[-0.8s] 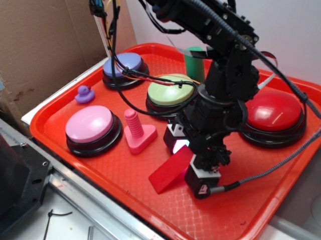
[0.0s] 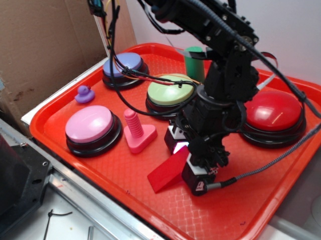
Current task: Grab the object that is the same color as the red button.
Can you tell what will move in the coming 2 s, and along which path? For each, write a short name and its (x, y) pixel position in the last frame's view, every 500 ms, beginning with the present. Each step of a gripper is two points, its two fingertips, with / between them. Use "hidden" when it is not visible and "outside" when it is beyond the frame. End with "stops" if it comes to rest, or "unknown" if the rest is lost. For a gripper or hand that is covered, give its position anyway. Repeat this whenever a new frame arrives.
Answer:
red rectangular block: (172, 169) (172, 168) (168, 121) (151, 83) (140, 60)
robot's right gripper: (183, 158)/(198, 183) (183, 158)/(199, 182) (174, 114)/(190, 135) (156, 88)/(174, 107) (144, 17)/(167, 36)

